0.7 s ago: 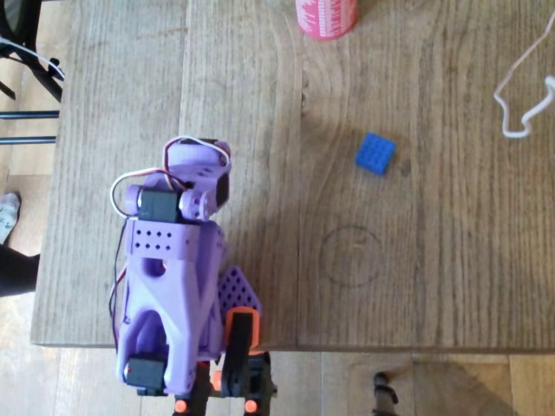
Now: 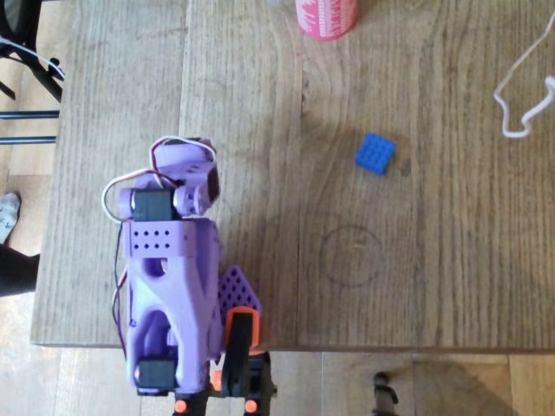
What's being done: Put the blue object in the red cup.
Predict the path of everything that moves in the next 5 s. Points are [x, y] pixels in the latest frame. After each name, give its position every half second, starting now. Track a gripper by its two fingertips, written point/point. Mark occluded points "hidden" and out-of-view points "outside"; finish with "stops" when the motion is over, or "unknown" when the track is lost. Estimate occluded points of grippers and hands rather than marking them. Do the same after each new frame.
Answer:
blue toy brick: [376, 153] [376, 153] [376, 153] [376, 153] [376, 153] [376, 153] [376, 154] [376, 155] [377, 160] [399, 127] hidden
purple robot gripper: [196, 183]/[196, 175] [252, 170]/[255, 163] [311, 146]/[315, 138] [369, 119]/[374, 111] [349, 133]/[359, 113] [353, 144]/[366, 117] [358, 155]/[373, 123] [363, 164]/[378, 132] [370, 174]/[383, 142] [391, 139]/[399, 110] outside

